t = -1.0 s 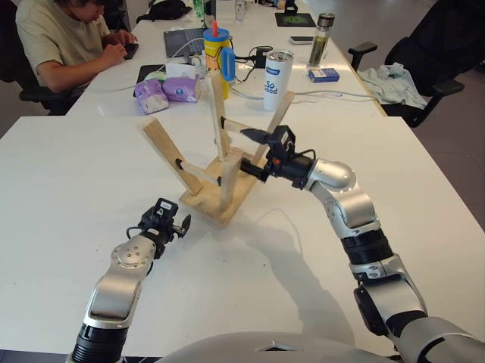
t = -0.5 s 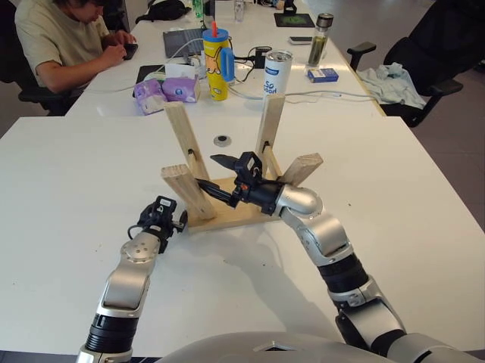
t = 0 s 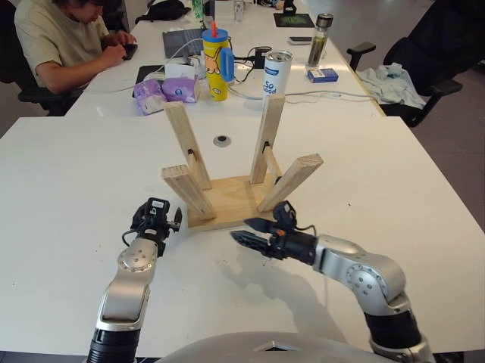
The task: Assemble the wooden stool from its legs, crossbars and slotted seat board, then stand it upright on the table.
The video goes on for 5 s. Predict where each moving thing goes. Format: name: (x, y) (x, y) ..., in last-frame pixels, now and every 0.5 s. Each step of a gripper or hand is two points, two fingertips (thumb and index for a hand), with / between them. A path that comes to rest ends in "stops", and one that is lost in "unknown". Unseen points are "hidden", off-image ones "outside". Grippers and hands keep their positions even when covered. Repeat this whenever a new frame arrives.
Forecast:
wooden stool: (235, 174) (235, 174) (237, 174) (240, 163) (242, 163) (242, 166) (242, 166) (242, 164) (235, 142) (204, 103) (180, 111)
left gripper: (180, 207)/(145, 204) (180, 215)/(147, 210) (186, 220)/(154, 215) (190, 203)/(157, 200) (194, 188)/(162, 184) (211, 209)/(187, 195) (226, 228)/(205, 207) (236, 215)/(217, 199) (221, 171)/(209, 166) (156, 73)/(149, 79) (119, 95)/(111, 101)
right gripper: (243, 221)/(230, 233) (283, 207)/(277, 212) (294, 205)/(291, 209) (298, 189)/(296, 194) (306, 168)/(306, 174) (306, 179)/(304, 183) (305, 187)/(304, 191) (304, 184)/(303, 188) (315, 188)/(314, 191) stops

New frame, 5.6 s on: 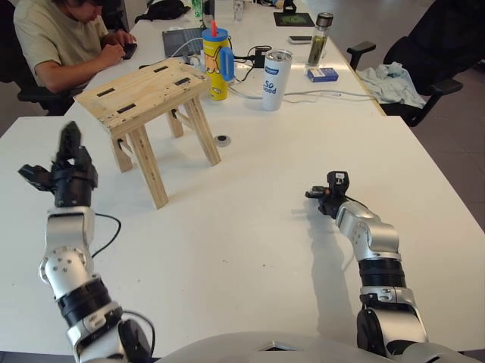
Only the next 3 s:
wooden stool: (150, 121) (145, 113) (139, 105) (139, 105) (147, 103) stops
left gripper: (74, 121)/(67, 127) (92, 144)/(77, 139) (111, 168)/(86, 151) (103, 133)/(71, 130) (145, 120)/(111, 123) (190, 112)/(158, 115) (213, 106)/(183, 109)
right gripper: (313, 186)/(312, 190) (309, 185)/(308, 189) (305, 185)/(303, 188) (293, 168)/(291, 172) (279, 142)/(277, 146) (267, 121)/(279, 124) (261, 113)/(286, 112)
human hand on the left: (120, 50)/(125, 54) (120, 50)/(125, 54) (120, 51)/(125, 54) (124, 50)/(128, 54) (126, 47)/(131, 51) (120, 53)/(125, 56) (114, 61)/(119, 63)

